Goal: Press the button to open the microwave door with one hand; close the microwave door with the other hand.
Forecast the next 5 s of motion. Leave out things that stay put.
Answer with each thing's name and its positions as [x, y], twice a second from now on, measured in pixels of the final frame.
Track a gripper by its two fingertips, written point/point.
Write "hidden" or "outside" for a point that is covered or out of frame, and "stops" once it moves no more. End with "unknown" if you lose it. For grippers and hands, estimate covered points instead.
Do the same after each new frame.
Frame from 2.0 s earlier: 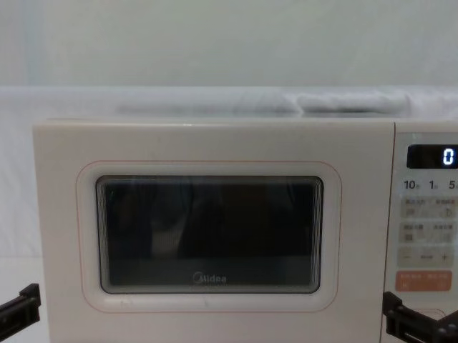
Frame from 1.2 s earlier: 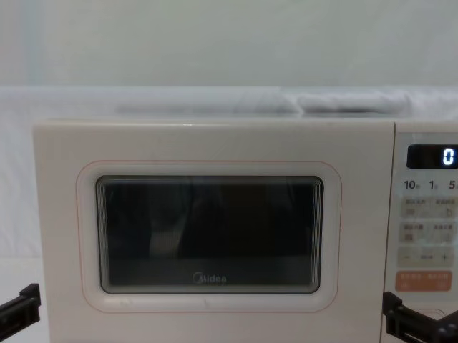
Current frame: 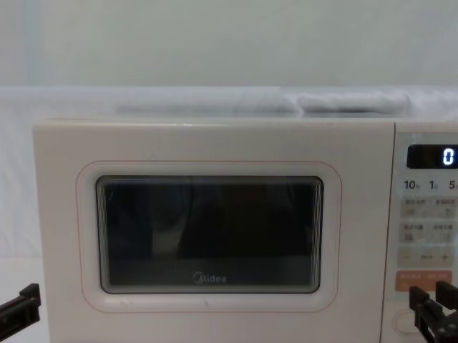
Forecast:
right gripper: [415, 294]/[442, 289] [427, 293]/[434, 292] [430, 299]/[437, 297] [426, 306]/[434, 304] [421, 300]/[429, 299] [419, 298]/[427, 297] [409, 304]/[417, 303] [421, 316]/[429, 315] [424, 315]/[431, 315] [425, 316]/[433, 316] [419, 320]/[427, 319]

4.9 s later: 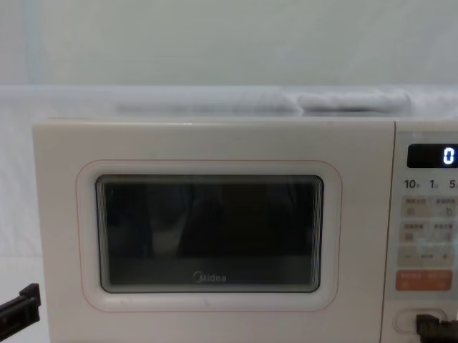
cream microwave door with window: [214, 232] [212, 230] [210, 231] [197, 240] [98, 244] [33, 239] stops
right gripper: [420, 321]/[428, 320] [416, 317]/[424, 317] [408, 315]/[415, 314] [403, 315]/[411, 314] [404, 316]/[412, 315] [405, 317]/[413, 316] [413, 321]/[421, 320] outside outside outside outside

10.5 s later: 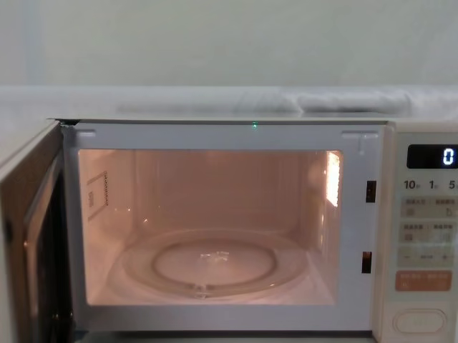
cream microwave door with window: [33, 239] [118, 238] [203, 236] [225, 235] [225, 235] [223, 234] [220, 232] [216, 231] stops
left gripper: outside outside [195, 178]/[202, 182] [247, 177]/[253, 182] [284, 162]/[290, 167] [285, 144]/[291, 148] [283, 136]/[289, 140] [300, 141]/[306, 145] [308, 143]/[315, 146] [317, 138]/[323, 142] [298, 157]/[304, 161]

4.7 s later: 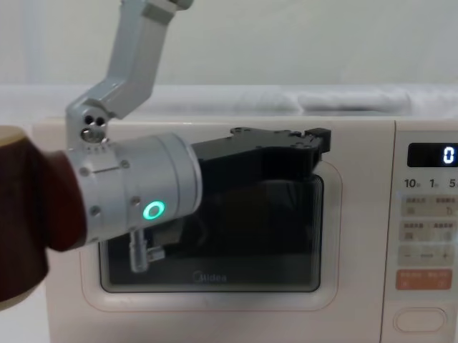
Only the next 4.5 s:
left gripper: [321, 136]/[327, 140] [283, 170]/[289, 174] [205, 194]/[213, 198] [117, 244]/[126, 248] [47, 265]/[55, 268] [19, 286]/[27, 288] [4, 295]/[20, 296] [1, 293]/[33, 294] [0, 291]/[45, 294] [0, 290]/[54, 295]

